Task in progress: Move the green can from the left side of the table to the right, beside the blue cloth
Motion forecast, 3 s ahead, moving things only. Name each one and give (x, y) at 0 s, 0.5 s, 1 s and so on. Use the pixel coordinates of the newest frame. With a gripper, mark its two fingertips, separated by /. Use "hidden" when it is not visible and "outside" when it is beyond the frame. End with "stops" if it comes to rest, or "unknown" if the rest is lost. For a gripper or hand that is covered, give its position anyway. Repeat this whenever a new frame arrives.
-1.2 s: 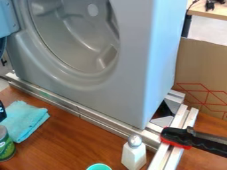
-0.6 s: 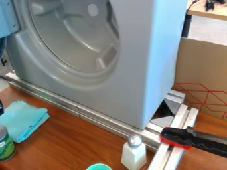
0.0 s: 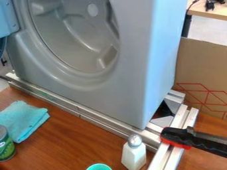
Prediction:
green can: (2, 143) (7, 148) (27, 156) (42, 155) (56, 146) (66, 133) (71, 125)
black robot gripper: outside outside (26, 169)/(23, 156) (33, 169)/(30, 153) (51, 162)/(46, 144) (63, 146)/(57, 130) (61, 133)/(51, 121)

